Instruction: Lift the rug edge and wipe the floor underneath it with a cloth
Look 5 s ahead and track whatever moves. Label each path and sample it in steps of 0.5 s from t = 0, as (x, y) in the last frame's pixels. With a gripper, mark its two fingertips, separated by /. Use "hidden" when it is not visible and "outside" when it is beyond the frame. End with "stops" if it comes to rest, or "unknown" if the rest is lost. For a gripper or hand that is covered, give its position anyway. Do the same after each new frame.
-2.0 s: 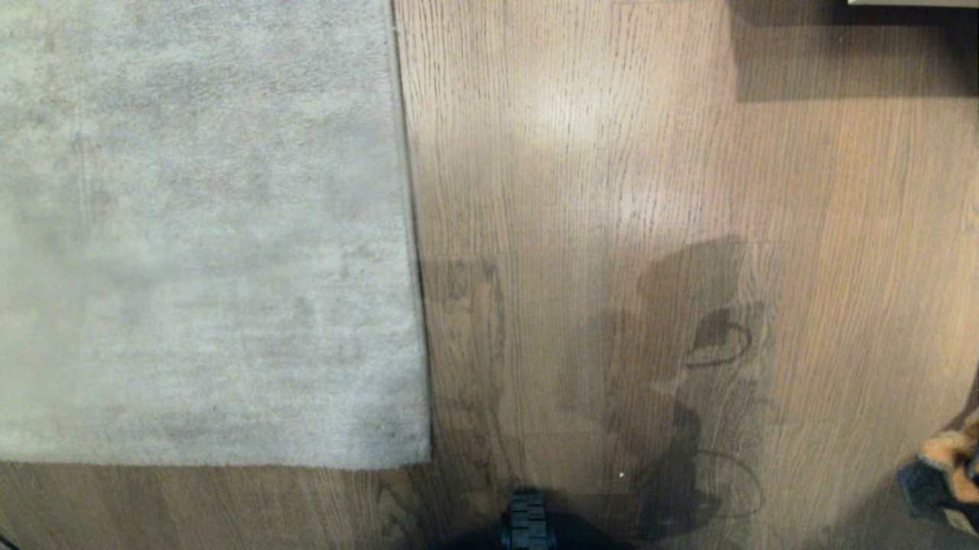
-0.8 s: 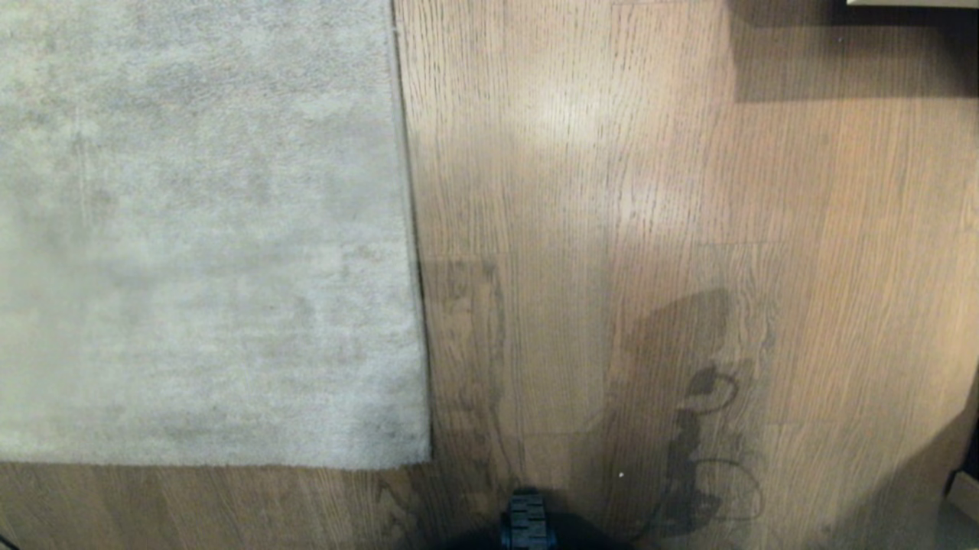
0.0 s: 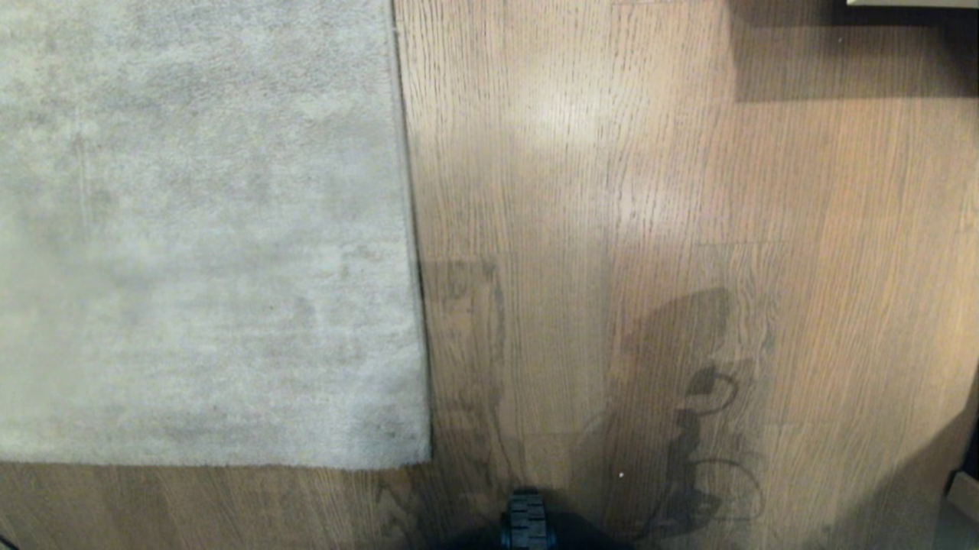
light grey rug: (206, 234) (206, 234) (206, 234) (206, 234) (206, 234) (206, 231) (206, 218) (206, 203) stops

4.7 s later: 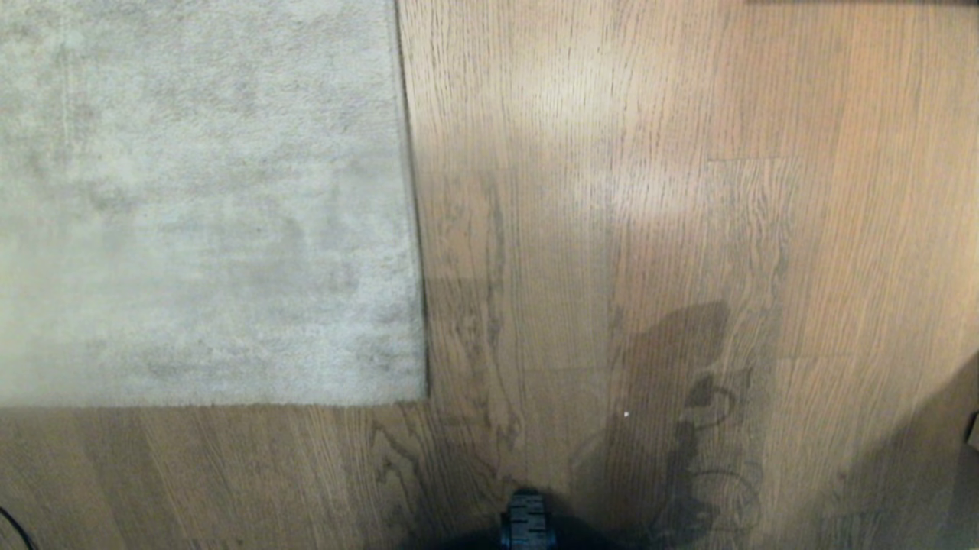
robot's left gripper: outside outside (200, 497)/(202, 499) (344, 445)/(346, 446) (383, 414)/(402, 424) (374, 383)/(424, 405) (373, 347)/(429, 375) (382, 309)/(435, 342) (369, 301)/(420, 341) (336, 296)/(391, 342) (302, 296)/(361, 343)

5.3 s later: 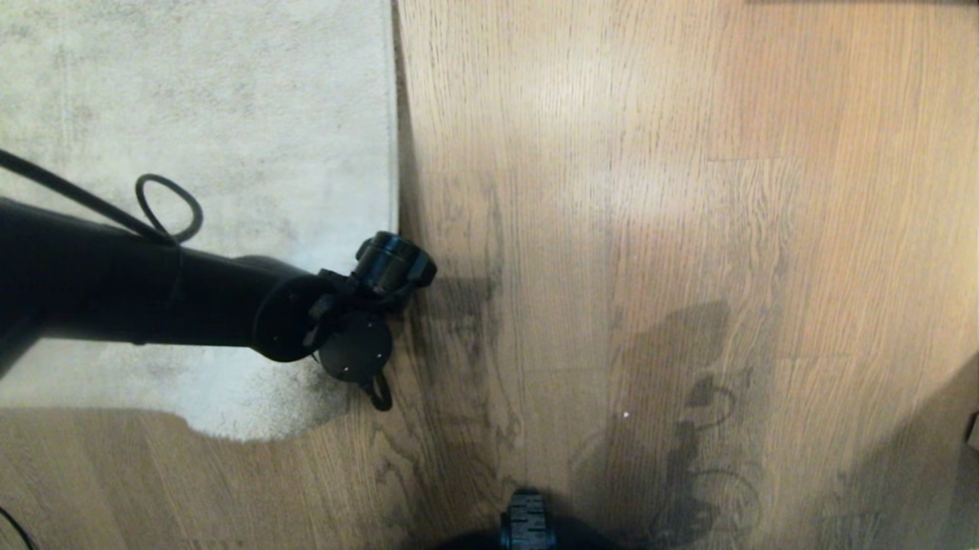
light grey rug: (196, 206) (196, 202) (191, 191) (189, 181) (187, 173) (189, 179) (191, 190) stops
robot's left gripper: (292, 301)/(352, 347) (285, 301)/(346, 341) (286, 249)/(347, 289) (283, 202)/(346, 242) (295, 179)/(361, 217) (300, 189)/(367, 223) (300, 225)/(365, 264) (276, 229)/(344, 277) (260, 244)/(332, 295) (254, 271)/(327, 322) (254, 311)/(325, 364)

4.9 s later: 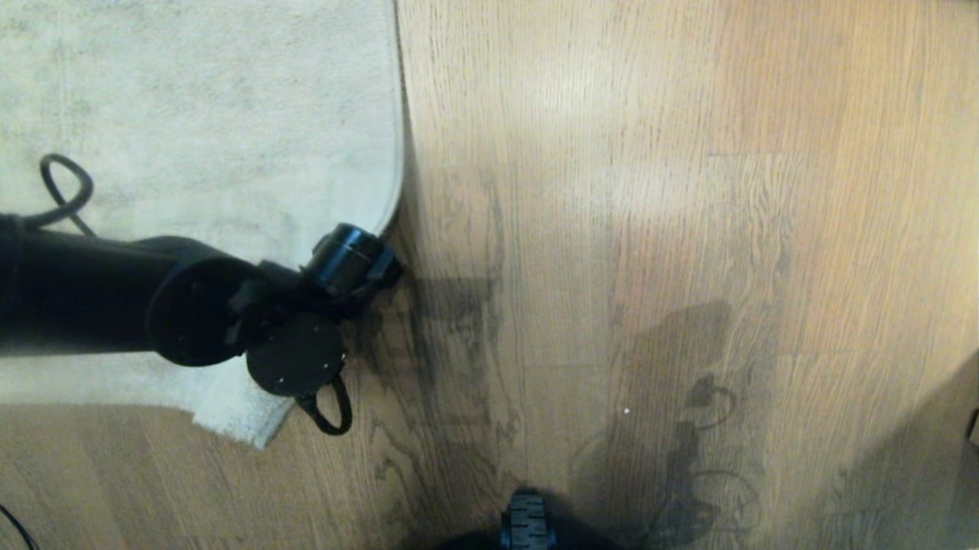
light grey rug: (187, 196) (187, 197) (185, 196) (180, 192) (172, 187) (166, 185) (161, 185) (159, 185) (160, 190) (171, 209) (177, 221)
robot's left gripper: (254, 305)/(326, 357) (259, 318)/(331, 368) (267, 339)/(311, 370) (264, 349)/(270, 354) (225, 351)/(234, 354) (193, 349)/(202, 352) (185, 368)/(195, 371) (189, 367)/(198, 371) (186, 379)/(195, 383) (184, 391)/(193, 394) (179, 398)/(188, 402)

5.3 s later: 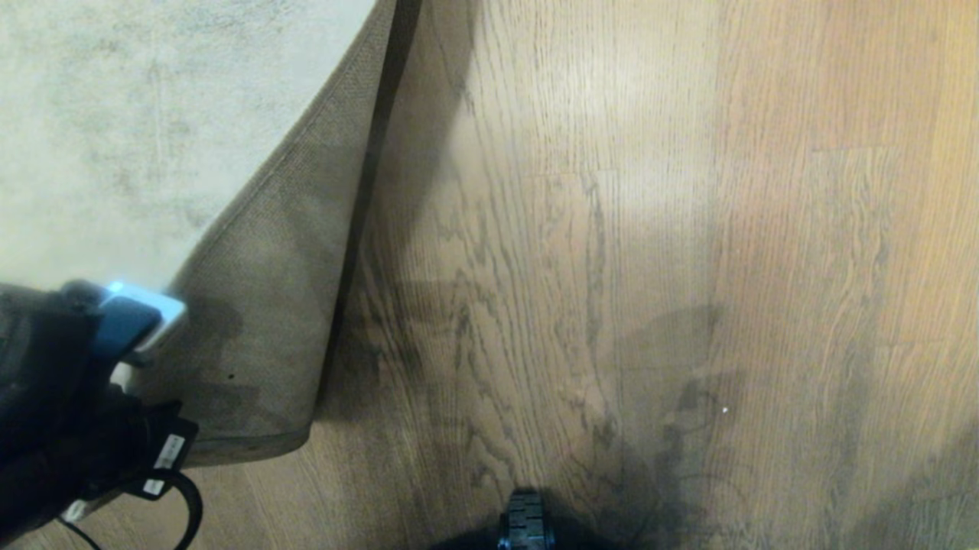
light grey rug: (177, 223) (167, 233) (165, 243) (169, 242) (174, 238) (191, 219) (207, 199) (212, 195) stops
orange cloth with grey trim: hidden hidden hidden hidden hidden hidden hidden hidden hidden (950, 483) (886, 428)
robot's left gripper: (173, 403)/(182, 406) (163, 429)/(172, 432) (191, 458)/(199, 461) (190, 468)/(199, 471) (211, 442)/(218, 445) (243, 386)/(250, 390) (252, 335)/(259, 339) (262, 297)/(268, 302) (258, 266)/(265, 269) stops
robot's right gripper: outside outside outside outside outside outside outside outside outside outside (884, 449)/(887, 432)

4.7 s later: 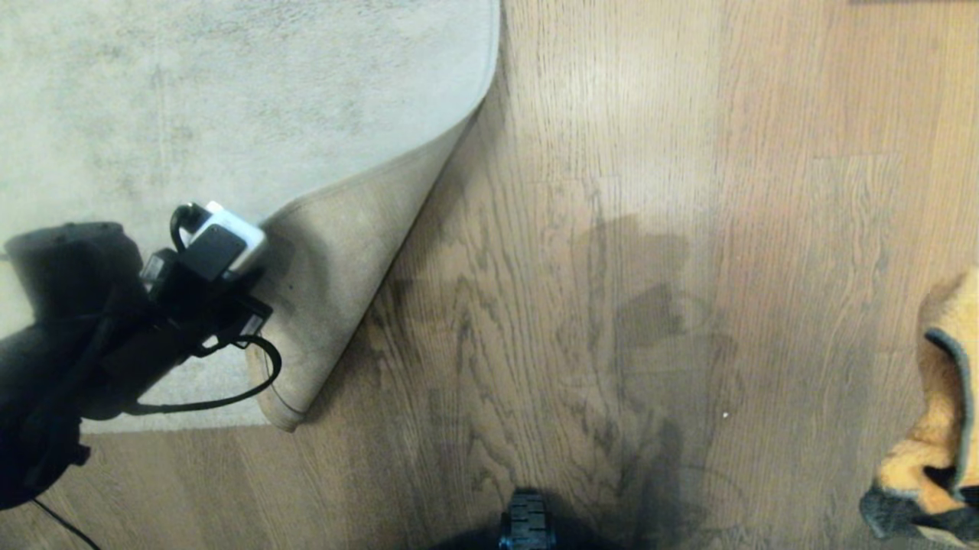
orange cloth with grey trim: (939, 434) (838, 422) (700, 405) (551, 387) (462, 373) (424, 371) (406, 376) (414, 376) (423, 376) (442, 375) (484, 358)
robot's left gripper: (260, 269)/(266, 273) (259, 272)/(265, 276) (256, 273)/(262, 277) (257, 273)/(263, 277) (255, 255)/(261, 259) (257, 250)/(263, 254) (258, 249)/(264, 252) (256, 250)/(262, 254) (261, 254)/(268, 258) stops
robot's right gripper: (944, 444)/(950, 428) (824, 443)/(825, 425) (656, 426)/(659, 411) (526, 418)/(533, 405) (450, 387)/(460, 378) (413, 371)/(424, 366) (380, 403)/(393, 399) (363, 430)/(375, 425) (383, 391)/(395, 388) (427, 388)/(438, 385) (478, 374)/(488, 372)

